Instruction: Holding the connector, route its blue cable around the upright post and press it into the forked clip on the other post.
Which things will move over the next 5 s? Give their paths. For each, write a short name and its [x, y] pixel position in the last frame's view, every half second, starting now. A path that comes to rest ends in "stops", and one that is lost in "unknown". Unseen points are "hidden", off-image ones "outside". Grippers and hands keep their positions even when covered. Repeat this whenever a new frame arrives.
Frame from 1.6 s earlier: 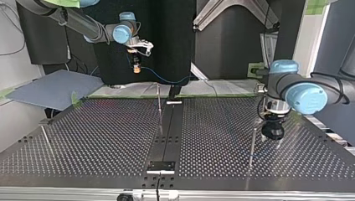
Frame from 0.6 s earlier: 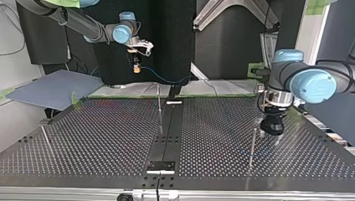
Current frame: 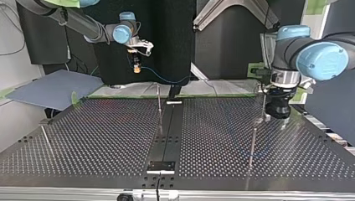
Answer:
robot's left gripper: [276, 123] [303, 133] [301, 141] [270, 132] [262, 120] [270, 109] [276, 107] [276, 110] [262, 107] [246, 100] [231, 89]

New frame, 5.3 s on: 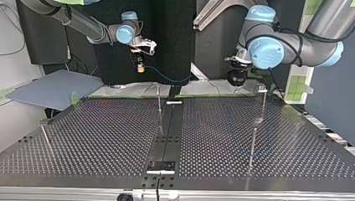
robot's left gripper: [233, 88] [231, 99] [232, 116] [232, 120] [227, 126] [230, 128] [234, 129] [236, 129] [235, 131] [232, 130] [235, 133]

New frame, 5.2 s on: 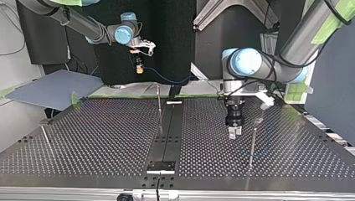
robot's left gripper: [236, 135] [237, 142] [240, 145] [237, 144] [233, 137] [232, 125] [227, 117] [224, 113] [221, 106] [222, 102] [220, 97]

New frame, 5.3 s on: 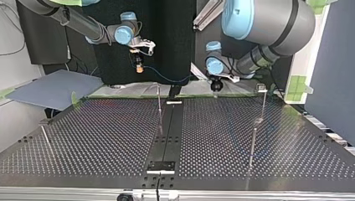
robot's left gripper: [217, 94] [213, 88] [211, 87] [205, 85] [198, 84] [188, 84] [187, 83] [185, 82] [184, 82] [181, 81] [180, 82]

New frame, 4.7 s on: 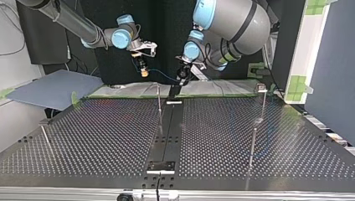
robot's left gripper: [180, 81] [181, 82] [181, 83] [182, 83] [181, 84] [182, 84] [185, 83] [179, 78] [173, 76] [170, 79] [167, 82]
robot's right gripper: [145, 72] [145, 72] [145, 72] [145, 72] [146, 71] [147, 71] [145, 71] [144, 72] [139, 75] [135, 77] [134, 78]

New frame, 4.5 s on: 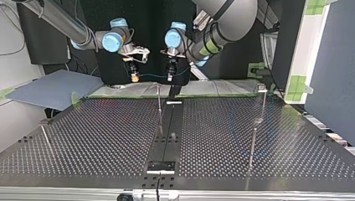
blue cable with connector: [222, 110] [221, 111] [221, 112] [220, 113] [218, 114] [218, 114] [218, 115] [218, 116] [219, 116] stops
robot's left gripper: [170, 79] [167, 82] [165, 84] [167, 86] [167, 91] [166, 91] [166, 90] [167, 93] stops
robot's right gripper: [135, 77] [134, 78] [132, 79] [131, 79] [129, 80] [129, 80] [127, 79] [127, 82] [124, 86] stops

